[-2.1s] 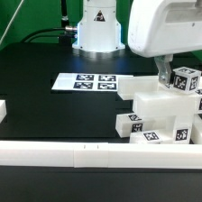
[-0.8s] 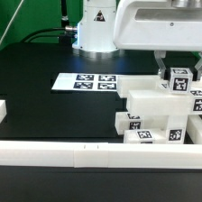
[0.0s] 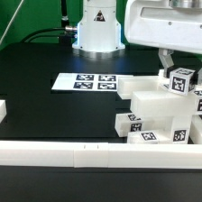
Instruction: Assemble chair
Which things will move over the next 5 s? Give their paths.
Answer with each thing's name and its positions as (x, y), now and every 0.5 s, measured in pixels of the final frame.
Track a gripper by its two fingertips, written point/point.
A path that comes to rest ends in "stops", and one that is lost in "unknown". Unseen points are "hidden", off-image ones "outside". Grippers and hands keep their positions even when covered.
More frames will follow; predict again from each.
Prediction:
white cube nut with markers: (182, 81) (183, 81) (183, 81) (183, 81) (184, 81) (184, 81) (185, 81) (186, 82) (187, 83) (191, 83) (191, 82)
white chair frame with markers: (169, 110) (169, 111) (169, 111) (169, 111) (169, 111) (168, 110) (168, 110) (169, 110) (171, 109) stops
gripper: (174, 78)/(193, 82) (164, 75)/outside (167, 76)/outside (174, 79)/outside (170, 83)/(198, 75) (178, 82)/(191, 79) (174, 81)/(192, 81) (176, 81)/(195, 83) (179, 81)/(198, 84) (172, 80)/outside (163, 83)/outside

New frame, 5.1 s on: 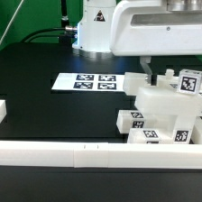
white cube nut with markers: (190, 82) (179, 82) (177, 83) (177, 83) (173, 82) (174, 83) (175, 84) (174, 84) (176, 85) stops
white chair frame with markers: (171, 109) (166, 110) (165, 110) (165, 110) (163, 111) (164, 111) stops
gripper: (158, 84)/outside (145, 88)/(185, 83) (160, 87)/(199, 82) (157, 86)/(188, 83) (163, 86)/(181, 84) (163, 86)/(183, 87) (165, 85)/(184, 87) (164, 85)/(179, 89) (160, 84)/(185, 90) (154, 85)/(198, 88) (149, 88)/(194, 86)

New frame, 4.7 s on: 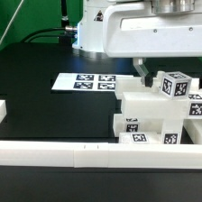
gripper: (151, 86)/(197, 87) (152, 88)/(193, 85) (156, 91)/(187, 87) (164, 90)/(180, 88) (164, 89)/(183, 90) (166, 89)/(184, 90) (171, 87)/(185, 91) (166, 82)/(200, 90) (160, 84)/outside (159, 85)/(200, 83) (169, 86)/(189, 84)

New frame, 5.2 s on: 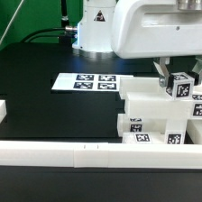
white cube nut with markers: (180, 86) (179, 86) (181, 87) (184, 87) (186, 87) stops
white chair frame with markers: (167, 112) (168, 112) (169, 113) (170, 113) (171, 112) (171, 112) (171, 112) (171, 112) (171, 112) (172, 112) (174, 112)
gripper: (170, 86)/(188, 84) (168, 85)/(189, 86) (170, 84)/(190, 87) (174, 83)/(189, 88) (175, 81)/(197, 88) (165, 81)/outside (167, 87)/outside (167, 89)/(200, 85) (176, 88)/(193, 86) (175, 87)/(196, 88) (179, 86)/(198, 89)

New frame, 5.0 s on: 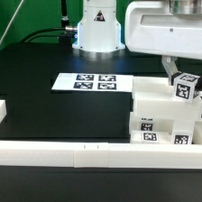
white cube nut with markers: (187, 87) (187, 86) (187, 86) (187, 86) (187, 87) (186, 87) (186, 87) (187, 88) (186, 87) (180, 87) (173, 86)
white chair frame with markers: (174, 112) (173, 111) (173, 111) (173, 111) (173, 111) (172, 112) (171, 112) (173, 111) (173, 111) (171, 111) (168, 110)
gripper: (179, 86)/(198, 89) (172, 84)/outside (165, 86)/outside (170, 90)/outside (169, 93)/(200, 85) (177, 91)/(190, 87) (175, 90)/(191, 88) (174, 89)/(194, 89) (176, 89)/(196, 91) (169, 88)/(187, 92) (162, 86)/(187, 93)

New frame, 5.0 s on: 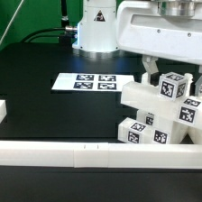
gripper: (162, 86)/(187, 93) (154, 81)/(200, 86) (151, 81)/(197, 81) (143, 59)/(184, 59) (144, 60)/(184, 60) (144, 62)/(179, 61) (144, 63)/(179, 62) (141, 68)/(173, 69) (144, 74)/(175, 74) (145, 79)/(175, 79) (141, 85)/(171, 85)

